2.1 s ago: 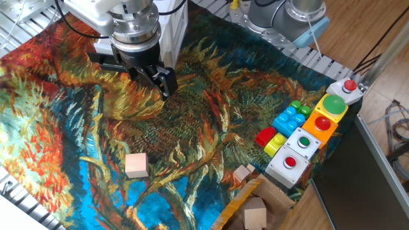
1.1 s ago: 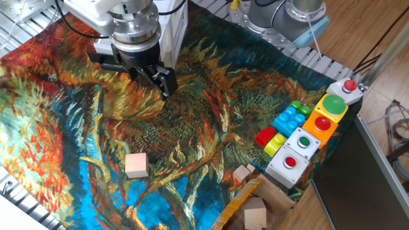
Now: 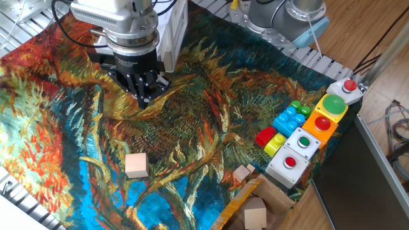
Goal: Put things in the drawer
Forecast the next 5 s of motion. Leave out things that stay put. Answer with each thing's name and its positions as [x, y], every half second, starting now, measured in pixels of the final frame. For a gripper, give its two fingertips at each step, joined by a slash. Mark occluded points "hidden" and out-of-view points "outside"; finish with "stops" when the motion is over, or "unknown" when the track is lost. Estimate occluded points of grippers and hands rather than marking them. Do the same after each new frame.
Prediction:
gripper: [145, 105]/[144, 105] [144, 106]/[143, 106] [143, 103]/[143, 103] [145, 105]/[145, 105] [151, 108]/[150, 108] [154, 126]/[154, 126] [159, 128]/[159, 127] [157, 129]/[156, 129] [150, 124]/[149, 124] [149, 132]/[139, 131] [155, 146]/[127, 145]

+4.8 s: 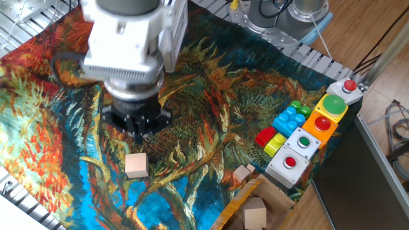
gripper: [152, 140]/[129, 138] [155, 149]/[125, 149] [157, 147]/[122, 149] [155, 144]/[119, 145] [150, 146]/[115, 147] [147, 158]/[113, 158] [147, 163]/[113, 162] [148, 162]/[114, 161] [149, 162]/[116, 160] stops

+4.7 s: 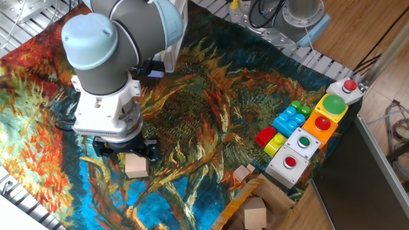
wooden cube: [137, 165] [137, 165] [137, 165] [135, 163] [133, 157] [130, 148] [128, 137] [127, 128] [129, 116] [129, 111] [126, 114]
gripper: [150, 164]/[118, 161] [150, 164]/[119, 162] [145, 168]/[129, 167] [137, 169]/[136, 169] [136, 161]/[136, 161] [129, 159]/[129, 159] [136, 132]/[135, 132] [130, 131]/[130, 131] [131, 115]/[130, 115] [131, 114]/[130, 114] [127, 120]/[126, 120]

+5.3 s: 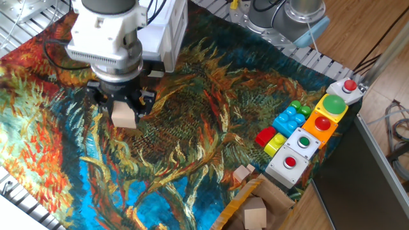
wooden cube: [124, 114] [131, 86] [129, 75] [124, 56] [120, 55] [116, 50] [116, 50] [116, 50] [116, 50] [115, 43] [117, 31]
gripper: [126, 116]/[126, 116] [134, 89]/[133, 88] [132, 79]/[131, 79] [127, 60]/[126, 60] [123, 60]/[122, 60] [119, 54]/[118, 54] [118, 55]/[117, 55] [119, 53]/[118, 53] [119, 54]/[119, 54] [118, 48]/[118, 48] [120, 34]/[120, 34]

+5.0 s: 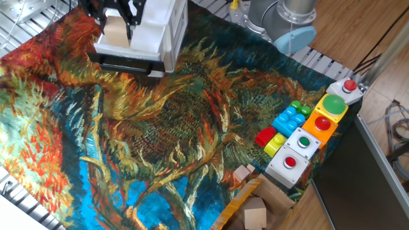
wooden cube: [117, 31] [121, 33] [126, 35] [129, 35] [131, 34] [131, 35] [133, 37] [134, 39] [135, 41] [138, 49] [139, 51]
gripper: [120, 35]/[120, 34] [124, 37]/[123, 36] [128, 40]/[128, 40] [133, 41]/[132, 40] [134, 39]/[134, 39] [135, 40]/[134, 40] [136, 41]/[136, 41] [136, 43]/[136, 43] [147, 47]/[130, 44] [152, 48]/[129, 45] [151, 44]/[128, 41]

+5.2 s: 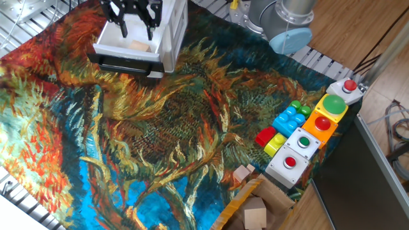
gripper: [148, 37]/[133, 36] [138, 35]/[138, 35] [136, 39]/[135, 39] [132, 38]/[132, 38] [136, 43]/[135, 42] [143, 48]/[143, 48] [141, 53]/[141, 53] [145, 67]/[144, 67] [148, 72]/[147, 72] [146, 74]/[146, 74] [144, 74]/[143, 74]

